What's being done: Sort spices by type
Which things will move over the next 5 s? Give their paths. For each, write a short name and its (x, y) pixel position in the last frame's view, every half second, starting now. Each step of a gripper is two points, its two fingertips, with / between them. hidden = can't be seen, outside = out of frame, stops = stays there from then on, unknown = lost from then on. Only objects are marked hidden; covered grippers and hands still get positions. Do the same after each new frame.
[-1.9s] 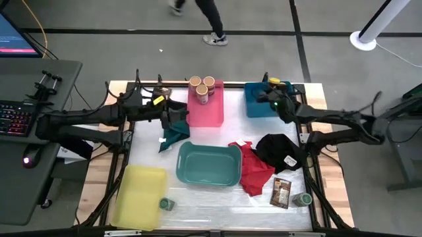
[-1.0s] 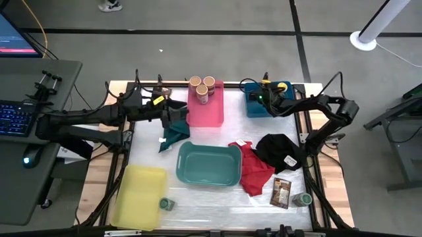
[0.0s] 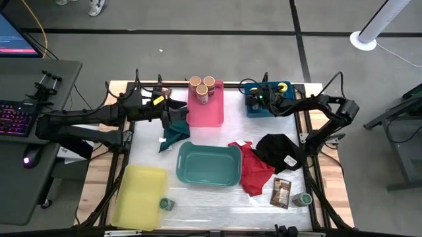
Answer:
yellow-capped spice jar: (254, 97) (252, 98) (253, 99) (255, 98) (258, 97) (261, 94) (261, 92) (258, 91) stops
robot's right gripper: (251, 94)/(260, 94) (252, 91)/(261, 92) (251, 92)/(260, 93) (250, 96)/(260, 96) (249, 96)/(256, 95) (251, 83)/(259, 81) (263, 86)/(270, 87) (254, 84)/(264, 84) (250, 85)/(260, 84) (259, 88)/(268, 86) (288, 87)/(289, 87)

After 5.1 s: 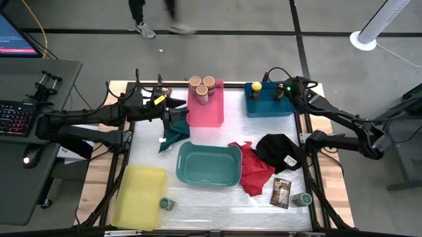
yellow-capped spice jar: (256, 90) (256, 90) (256, 90) (253, 91) (246, 92) stops
yellow-capped spice jar: (280, 92) (280, 92) (279, 92) (275, 92) (268, 92) (263, 95) (263, 95) (259, 93) (254, 92) stops
blue plastic tray: (270, 99) (270, 99) (270, 99) (267, 100) (261, 101) stops
robot's right gripper: (290, 86)/(290, 86) (293, 85)/(293, 85) (290, 85)/(290, 85) (282, 81)/(282, 81) (272, 82)/(272, 82) (273, 88)/(273, 88) (273, 92)/(273, 92) (264, 91)/(264, 91) (259, 89)/(259, 89) (261, 88)/(261, 88) (267, 92)/(267, 92)

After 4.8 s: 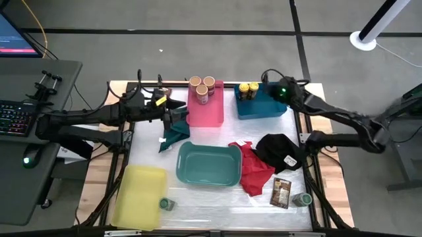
robot's right gripper: (268, 88)/(268, 88) (261, 96)/(261, 96) (251, 99)/(251, 99) (244, 136)/(244, 136) (263, 174)/(268, 169) (297, 196)/(302, 188) (304, 200)/(310, 193) (308, 204)/(313, 196) (302, 202)/(306, 194) (302, 204)/(311, 189) (303, 208)/(313, 192)

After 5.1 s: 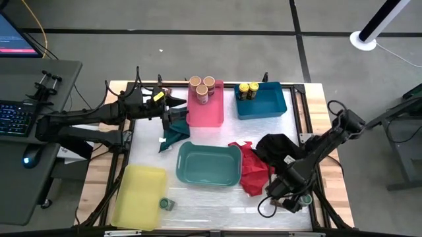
green-capped spice jar: (302, 199) (302, 199) (302, 201) (298, 191) (243, 157) (219, 159) (214, 160) (216, 161) (218, 162) (220, 165) (222, 168)
robot's left gripper: (187, 102)/(189, 111) (187, 101)/(189, 111) (187, 101)/(189, 111) (187, 101)/(189, 110) (187, 105)/(189, 114) (188, 129)/(186, 143) (195, 147)/(193, 154) (206, 161)/(206, 161) (211, 164)/(211, 164) (215, 164)/(215, 164) (218, 166)/(218, 166)
robot's right gripper: (301, 209)/(311, 193) (301, 206)/(309, 194) (304, 207)/(309, 198) (300, 198)/(303, 189) (249, 164)/(255, 158) (219, 166)/(226, 163) (216, 163)/(223, 160) (221, 165)/(227, 161) (221, 170)/(228, 167) stops

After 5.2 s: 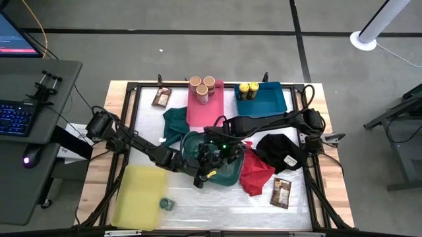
robot's left gripper: (218, 165)/(218, 165) (217, 165)/(217, 165) (215, 153)/(215, 153) (190, 117)/(190, 117) (201, 122)/(201, 122) (199, 123)/(199, 123) (194, 132)/(194, 132) (189, 130)/(189, 130) (168, 151)/(167, 154) (156, 181)/(148, 195) (167, 190)/(159, 204)
robot's right gripper: (218, 169)/(228, 165) (218, 170)/(227, 165) (213, 159)/(221, 153) (222, 148)/(229, 140) (224, 153)/(230, 146) (226, 162)/(232, 154) (225, 161)/(231, 154) (224, 158)/(230, 151) (222, 149)/(228, 141) (226, 143)/(231, 135) (228, 139)/(232, 130)

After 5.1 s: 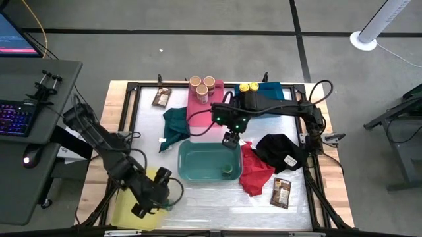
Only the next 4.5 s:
green-capped spice jar: (167, 204) hidden hidden hidden hidden hidden hidden hidden hidden (214, 170)
robot's left gripper: (168, 193)/(159, 207) (169, 197)/(163, 211) (171, 196)/(165, 210) (168, 194)/(164, 202) (198, 139)/(197, 148) (208, 158)/(208, 166) (213, 162)/(214, 171) (216, 162)/(216, 173) (202, 129)/(203, 141) (154, 106)/(163, 111)
robot's right gripper: (230, 139)/(234, 131) (231, 140)/(235, 131) (232, 141)/(235, 132) (245, 128)/(249, 120) (250, 120)/(258, 114) (250, 114)/(259, 110) stops

